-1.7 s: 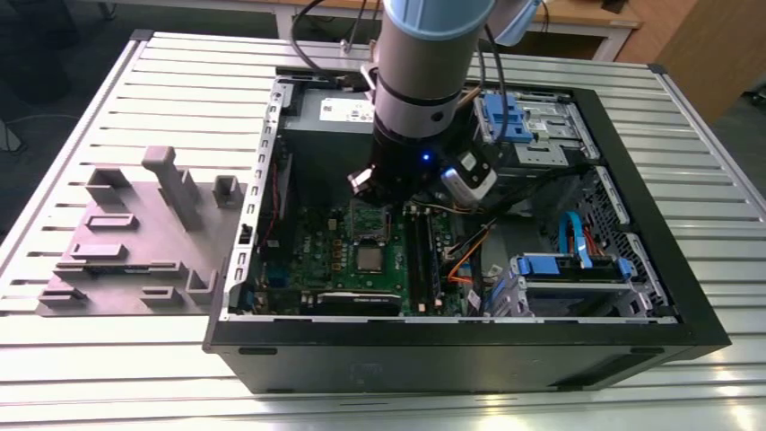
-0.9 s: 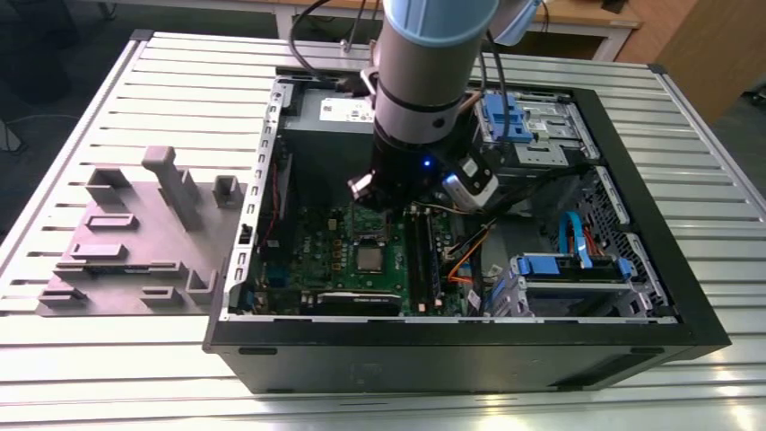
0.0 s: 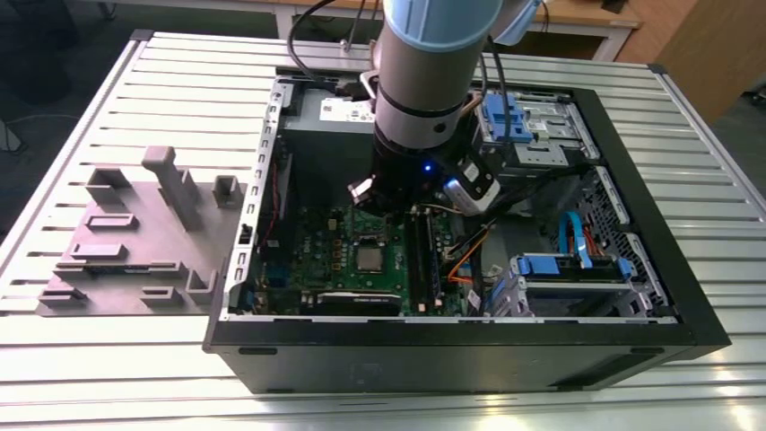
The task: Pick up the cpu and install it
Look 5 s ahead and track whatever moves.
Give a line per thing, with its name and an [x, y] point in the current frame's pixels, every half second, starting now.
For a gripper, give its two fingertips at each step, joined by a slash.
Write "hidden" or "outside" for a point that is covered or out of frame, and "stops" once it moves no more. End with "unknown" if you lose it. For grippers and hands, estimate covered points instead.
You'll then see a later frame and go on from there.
gripper: [399, 225]/[399, 225] [399, 227]/[399, 227] [399, 229]/[399, 229] [399, 231]/[399, 232] [399, 234]/[399, 234] [400, 237]/[400, 237] [400, 239]/[400, 239] [400, 242]/[400, 242] [401, 244]/[400, 244] [402, 247]/[402, 247] [406, 248]/[406, 248]

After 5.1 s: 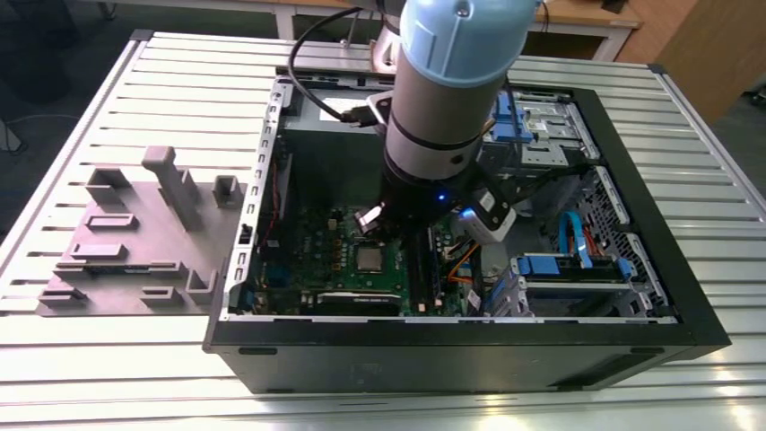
metal CPU socket load plate: [369, 229] [369, 240] [369, 251] [369, 260] stops
gripper: [407, 248]/[407, 248] [407, 248]/[407, 248] [407, 247]/[407, 247] [406, 242]/[406, 242] [406, 238]/[406, 239] [405, 236]/[405, 236] stops

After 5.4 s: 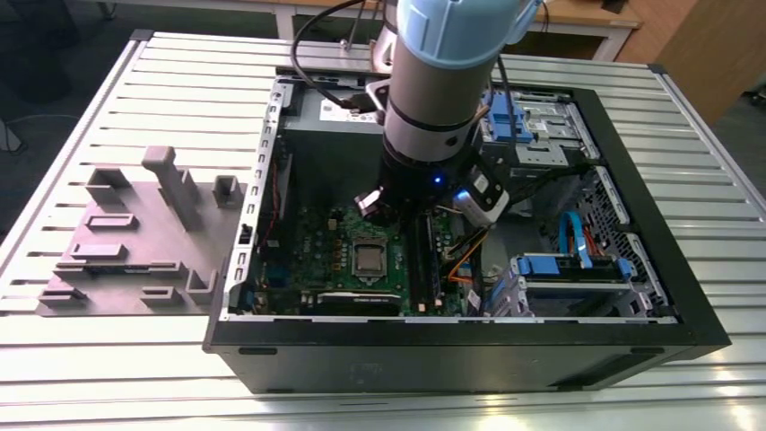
gripper: [405, 233]/[404, 233] [403, 239]/[402, 239] [398, 243]/[398, 243] [395, 244]/[395, 245] [390, 247]/[390, 247] [388, 249]/[388, 249] stops

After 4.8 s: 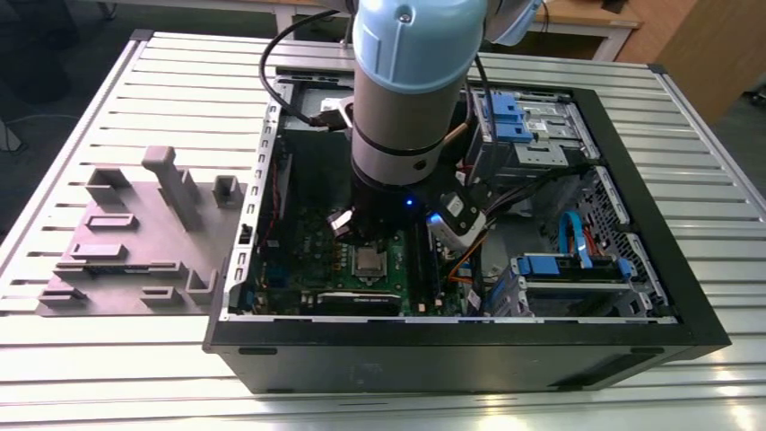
gripper: [384, 252]/[384, 252] [384, 247]/[384, 247] [385, 240]/[385, 240] [386, 234]/[386, 234] [386, 232]/[386, 233] [386, 224]/[386, 224] [387, 213]/[387, 213] [390, 210]/[390, 210] [393, 210]/[392, 210] [398, 209]/[398, 210] [402, 208]/[402, 208]

